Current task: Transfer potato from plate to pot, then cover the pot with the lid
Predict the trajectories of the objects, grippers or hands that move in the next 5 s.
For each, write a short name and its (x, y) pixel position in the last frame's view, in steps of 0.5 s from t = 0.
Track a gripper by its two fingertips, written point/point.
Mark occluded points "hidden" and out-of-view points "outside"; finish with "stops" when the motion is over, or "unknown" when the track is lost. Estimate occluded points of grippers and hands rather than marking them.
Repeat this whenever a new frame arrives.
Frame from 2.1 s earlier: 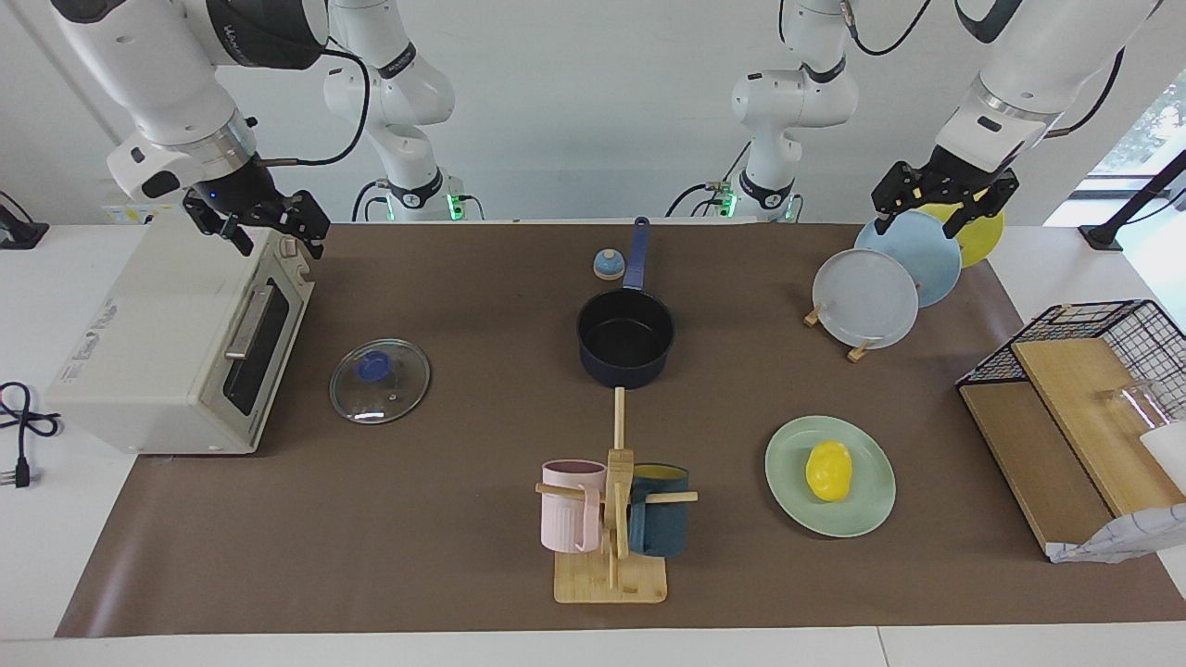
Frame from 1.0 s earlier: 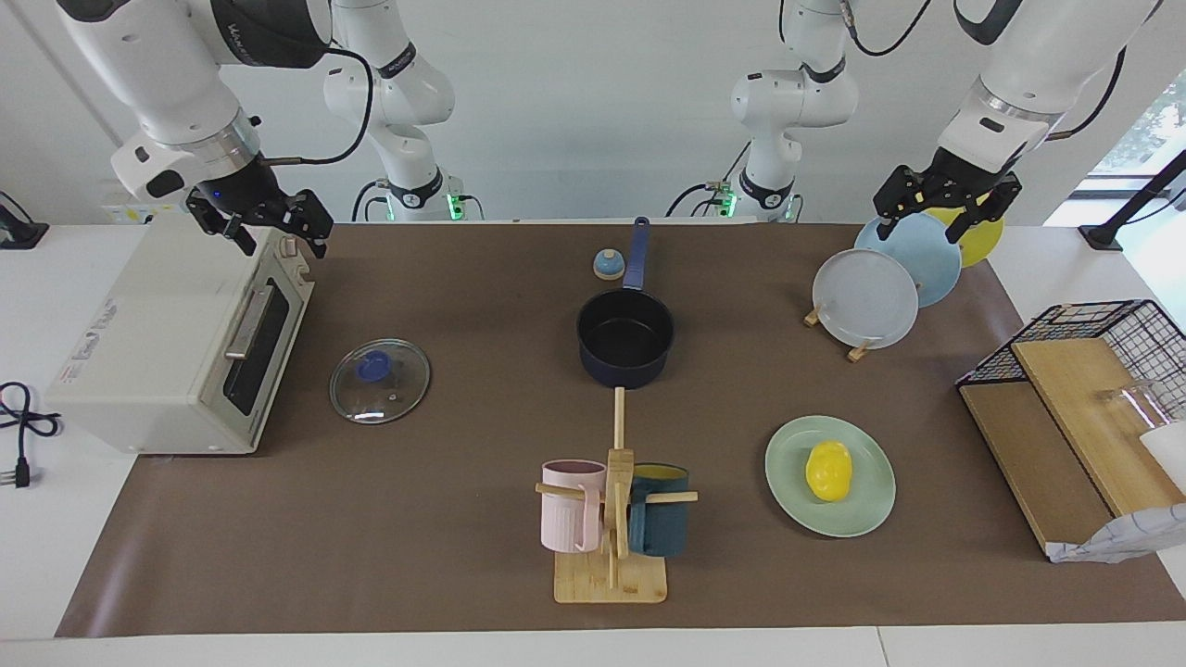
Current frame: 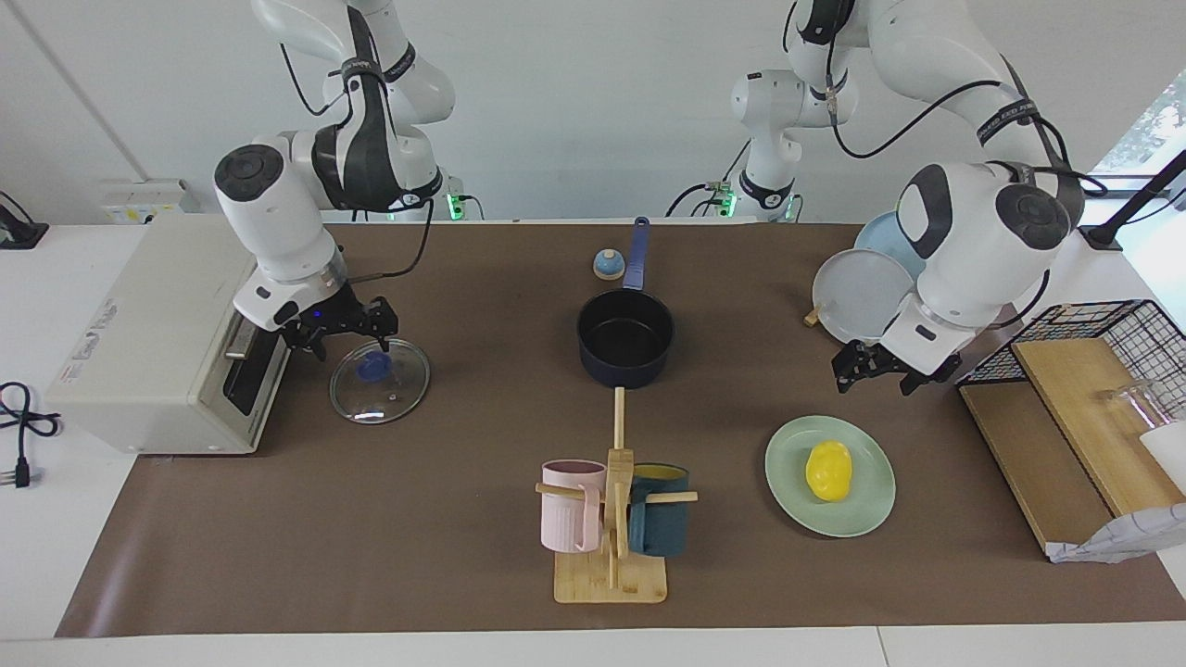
yellow potato: (828, 471) (828, 471) (828, 471) (827, 472) (827, 472) (816, 415) (788, 350) (660, 320) (631, 318) (622, 325) (619, 327)
glass lid with blue knob: (380, 380) (380, 380) (380, 380) (380, 380) (377, 381) (377, 359) (379, 335) (391, 335) stops
robot's left gripper: (838, 408)/(895, 409) (814, 451)/(869, 454) (812, 468)/(867, 471) (798, 469)/(852, 472) (799, 469)/(851, 471) (820, 465)/(857, 466) (765, 343)/(803, 341) (637, 319)/(671, 318) (614, 319)/(645, 319) (603, 328)/(633, 328) (601, 332)/(631, 333)
robot's right gripper: (333, 372)/(390, 363) (351, 381)/(403, 365) (348, 381)/(399, 364) (344, 379)/(395, 363) (354, 378)/(389, 368) (352, 353)/(390, 342) (355, 329)/(396, 317) (366, 328)/(407, 317) stops

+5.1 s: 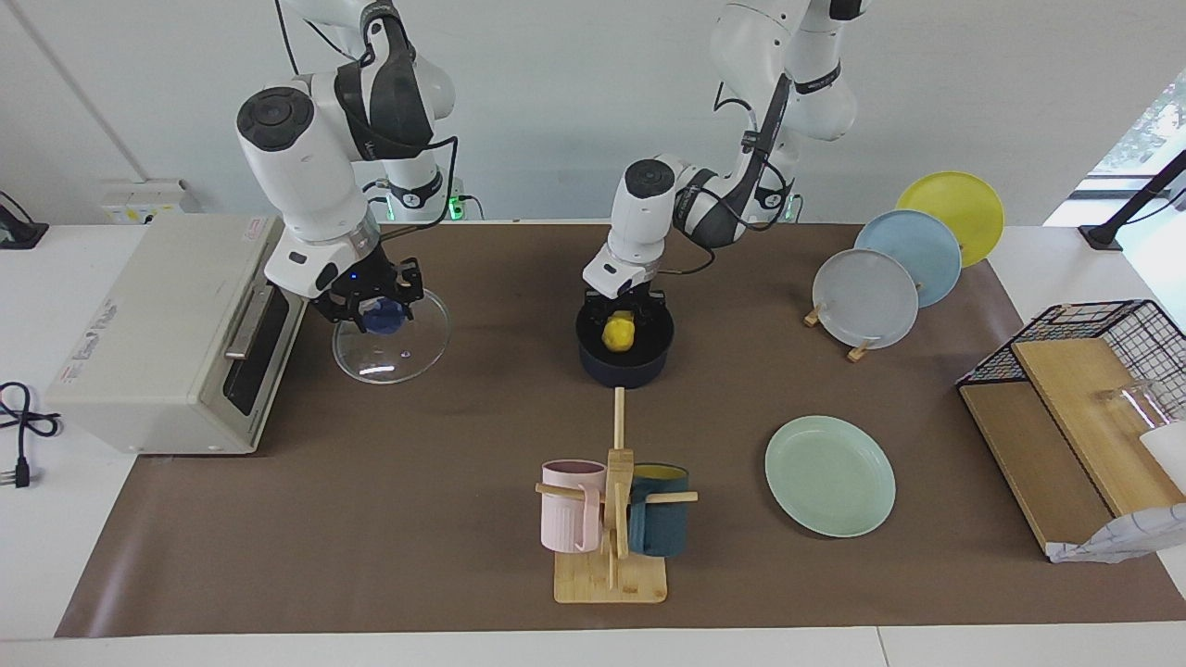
glass lid with blue knob: (391, 335) (397, 334) (503, 315) (626, 314) (621, 326) stops
robot's left gripper: (601, 332)/(631, 333) (613, 316)/(663, 315) (774, 270)/(835, 271) (850, 253)/(914, 258) (860, 219)/(925, 224) (857, 217)/(921, 220) (855, 229)/(917, 231) (863, 222)/(928, 223) (862, 224)/(927, 225) stops
robot's right gripper: (365, 328)/(407, 317) (369, 327)/(411, 317) (484, 301)/(525, 295) (609, 301)/(645, 297) (603, 315)/(639, 313) stops

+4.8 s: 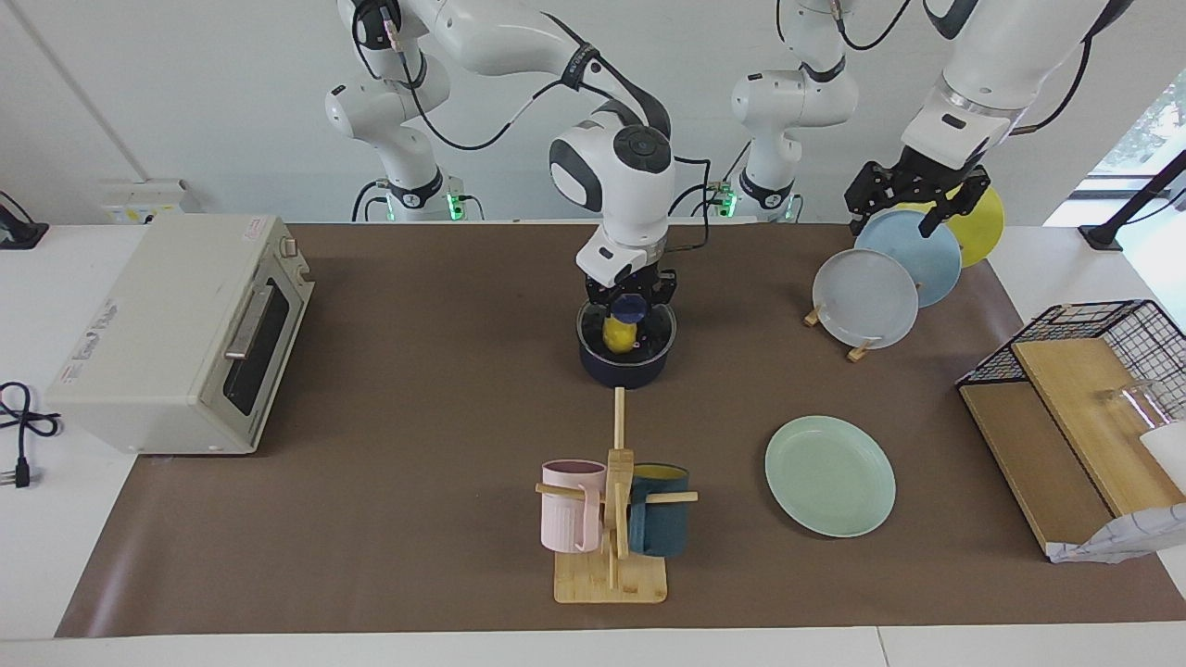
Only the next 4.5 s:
robot's left gripper: (859, 231)/(923, 232) (855, 236)/(919, 236) (858, 239)/(920, 239) (860, 238)/(923, 238) (865, 237)/(928, 237) (868, 226)/(932, 226) (874, 210)/(939, 210) (866, 230)/(928, 229) stops
robot's right gripper: (610, 316)/(645, 316) (609, 316)/(645, 316) (591, 318)/(645, 318) (452, 295)/(516, 295) (333, 247)/(401, 250) (292, 244)/(360, 247) (280, 250)/(348, 254) stops

